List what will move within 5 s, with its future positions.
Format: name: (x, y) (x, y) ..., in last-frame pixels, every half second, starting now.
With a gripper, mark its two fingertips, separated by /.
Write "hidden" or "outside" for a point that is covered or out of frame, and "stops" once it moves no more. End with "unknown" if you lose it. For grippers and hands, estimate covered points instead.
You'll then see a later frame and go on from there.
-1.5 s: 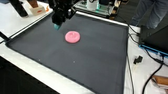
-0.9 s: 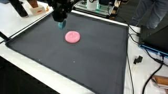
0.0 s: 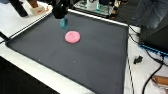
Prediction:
teal measuring spoon: (64, 22) (66, 22) (68, 22) (71, 18) (70, 16) (71, 16) (70, 20) (69, 24) (68, 24) (68, 24) (67, 20)
gripper: (58, 13)/(66, 14) (58, 13)/(66, 14) (61, 14)/(69, 13) (61, 11)/(68, 7) (60, 11)/(65, 5) (60, 12)/(64, 5) (58, 17)/(61, 10) (59, 21)/(62, 15) (59, 23)/(61, 17) (58, 22)/(61, 15) (56, 16)/(60, 9)

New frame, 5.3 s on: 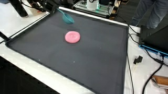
teal measuring spoon: (67, 18) (64, 19) (62, 21) (64, 21) (66, 19) (67, 19) (68, 18) (71, 19) (72, 20) (71, 23) (70, 27)
gripper: (55, 13)/(59, 6) (53, 12)/(59, 7) (52, 13)/(59, 9) (55, 12)/(63, 10) (60, 9)/(68, 8) (61, 9)/(69, 8) (61, 9)/(69, 8) (63, 12)/(70, 9) (63, 15)/(67, 10) (61, 20)/(65, 15) (61, 24)/(64, 19)

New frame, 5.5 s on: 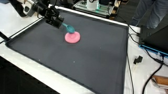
teal measuring spoon: (69, 28) (69, 30) (69, 31) (69, 31) (69, 31) (69, 31) (69, 31) (69, 31) (68, 30) (67, 28) (63, 25)
gripper: (61, 26)/(63, 21) (61, 28)/(63, 24) (60, 29)/(63, 25) (60, 29)/(62, 26) (60, 29)/(62, 26) (60, 29)/(62, 26) (60, 29)/(62, 26) (60, 29)/(63, 26) (60, 28)/(64, 25) (58, 24)/(62, 21) (54, 19)/(61, 16)

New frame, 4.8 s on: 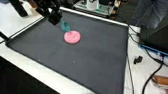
teal measuring spoon: (65, 26) (61, 24) (61, 21) (62, 18) (63, 18) (63, 18) (62, 19) (62, 20) (62, 19) (63, 21) (63, 24)
gripper: (56, 21)/(61, 18) (53, 16)/(60, 14) (54, 12)/(62, 12) (57, 8)/(65, 8) (57, 8)/(65, 8) (57, 8)/(65, 8) (56, 6)/(65, 8) (60, 9)/(69, 13) (62, 11)/(70, 17) (65, 15)/(71, 21) (64, 19)/(70, 26)

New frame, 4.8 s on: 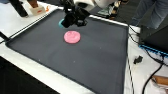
teal measuring spoon: (64, 23) (62, 25) (61, 26) (59, 26) (59, 25) (61, 22) (63, 18) (65, 15) (66, 13) (67, 14) (67, 16)
gripper: (65, 18)/(71, 24) (63, 21)/(69, 27) (62, 22)/(67, 28) (60, 21)/(65, 28) (60, 19)/(66, 25) (58, 13)/(66, 18) (58, 7)/(67, 10) (58, 2)/(67, 3) (58, 1)/(67, 2) (59, 5)/(67, 4) (56, 7)/(62, 4)

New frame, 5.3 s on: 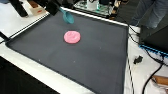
teal measuring spoon: (67, 16) (67, 20) (70, 19) (69, 21) (69, 23) (68, 25) (67, 29) (67, 28) (67, 25) (65, 21) (66, 16)
gripper: (56, 11)/(61, 6) (56, 17)/(60, 12) (59, 17)/(62, 11) (61, 19)/(62, 13) (61, 21)/(62, 16) (59, 24)/(61, 19) (57, 27)/(60, 23) (57, 26)/(60, 22) (57, 21)/(62, 18) (56, 14)/(62, 11) (57, 7)/(64, 4)

